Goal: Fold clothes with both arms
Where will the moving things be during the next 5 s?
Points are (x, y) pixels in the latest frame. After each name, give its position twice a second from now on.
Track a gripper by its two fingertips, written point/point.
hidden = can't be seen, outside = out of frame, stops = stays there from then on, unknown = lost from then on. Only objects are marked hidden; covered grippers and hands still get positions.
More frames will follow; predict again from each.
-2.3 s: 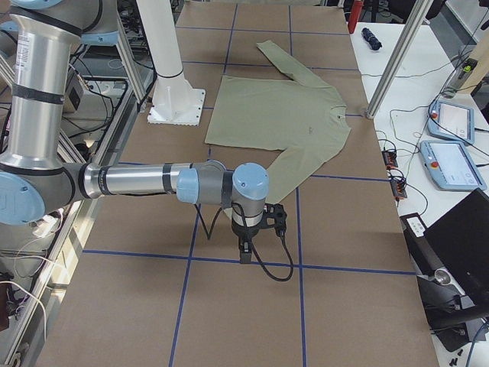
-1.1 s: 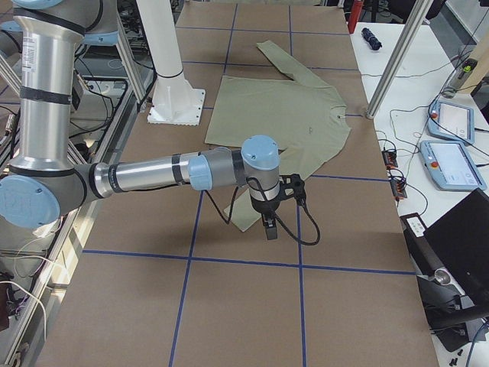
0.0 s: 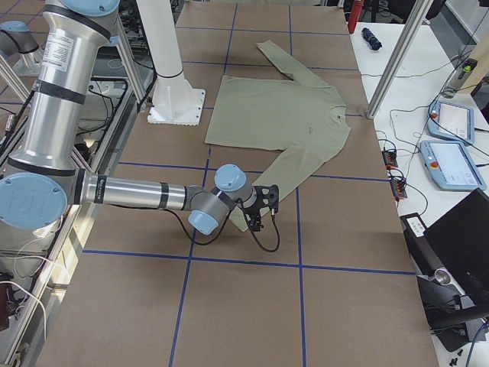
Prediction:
olive green long-sleeved shirt: (283, 122) (283, 122) (283, 122) (283, 122) (283, 122) (283, 122) (282, 120) (282, 117) (281, 113) stops
robot's right gripper: (263, 204)/(262, 226) (251, 212)/(251, 229) (246, 217)/(245, 231) (245, 220)/(244, 233) (245, 222)/(245, 231) (248, 217)/(248, 218) (255, 187)/(255, 187) (286, 143)/(286, 143) (309, 86)/(309, 87) (314, 66)/(314, 67) (304, 65)/(304, 65)

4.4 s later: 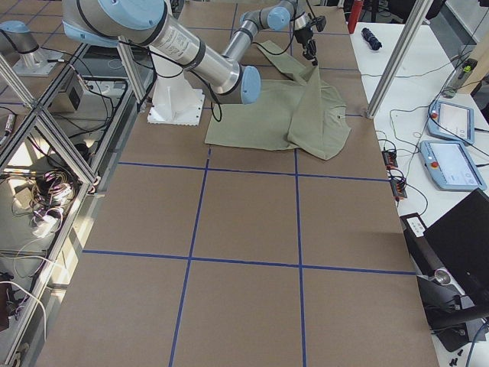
robot's left gripper: outside outside outside outside outside outside (282, 11)/(272, 17) (272, 26)/(262, 32) (266, 35)/(256, 42) (263, 40)/(253, 46) (261, 44)/(255, 48)
robot's right gripper: (316, 65)/(315, 66) (305, 66)/(305, 66) (306, 64)/(306, 64) (311, 64)/(310, 66) (316, 52)/(312, 63) (324, 65)/(321, 77) (326, 100)/(329, 115) (307, 149)/(312, 168) (290, 171)/(295, 192) stops

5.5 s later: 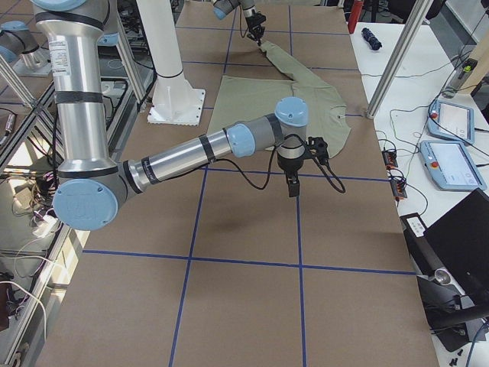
robot's left gripper: (260, 47)/(260, 47) (278, 47)/(278, 47) (305, 48)/(304, 49) (322, 60)/(322, 60) (306, 91)/(306, 92) (294, 105)/(292, 106) (292, 100)/(284, 105) (298, 74)/(288, 81) (304, 50)/(293, 57) (304, 45)/(293, 50) (303, 45)/(292, 50)
robot's right gripper: (287, 174)/(292, 196) (283, 180)/(287, 202) (283, 180)/(287, 202) (284, 180)/(288, 202) (284, 180)/(288, 202) (286, 179)/(289, 201) (290, 172)/(295, 194) (301, 143)/(308, 161) (305, 115)/(308, 127) (302, 105)/(304, 113) (298, 112)/(301, 118)

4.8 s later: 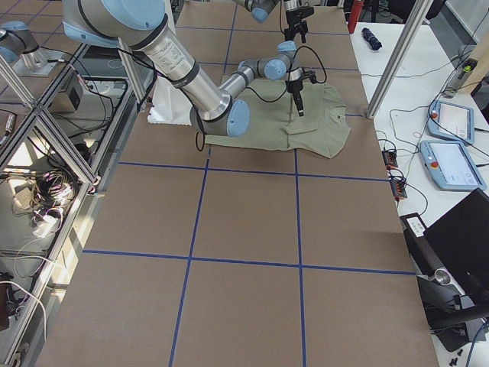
robot's left gripper: (303, 45)/(293, 50) (303, 45)/(292, 51) (303, 45)/(292, 51) (303, 45)/(292, 51) (303, 46)/(292, 51) (302, 46)/(292, 52) (302, 46)/(292, 52) (302, 46)/(292, 51) (302, 46)/(292, 51) (301, 46)/(292, 51) (282, 47)/(276, 52)
robot's right gripper: (299, 110)/(301, 116) (297, 115)/(299, 119) (298, 115)/(300, 119) (298, 117)/(300, 120) (297, 118)/(299, 121) (299, 120)/(299, 120) (307, 123)/(307, 123) (317, 139)/(317, 140) (316, 140)/(320, 144) (304, 123)/(309, 135) (268, 117)/(267, 133)

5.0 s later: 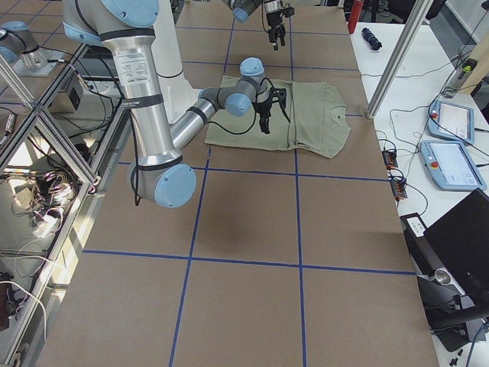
robot's left gripper: (284, 47)/(277, 52) (252, 59)/(249, 62) (229, 71)/(229, 73) (222, 75)/(223, 78) stops
robot's right gripper: (270, 117)/(269, 133) (234, 113)/(229, 129) (219, 121)/(212, 138) (218, 125)/(211, 142) stops

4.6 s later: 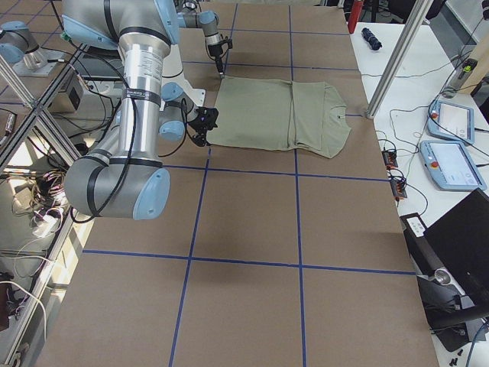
robot's right gripper: (216, 128)/(210, 145) (216, 128)/(210, 145) (216, 128)/(210, 145) (214, 130)/(206, 145) (212, 131)/(203, 143) (210, 130)/(202, 142) (210, 129)/(203, 140) (210, 133)/(203, 144) (210, 135)/(204, 144) (211, 139)/(208, 144) (211, 142)/(210, 143)

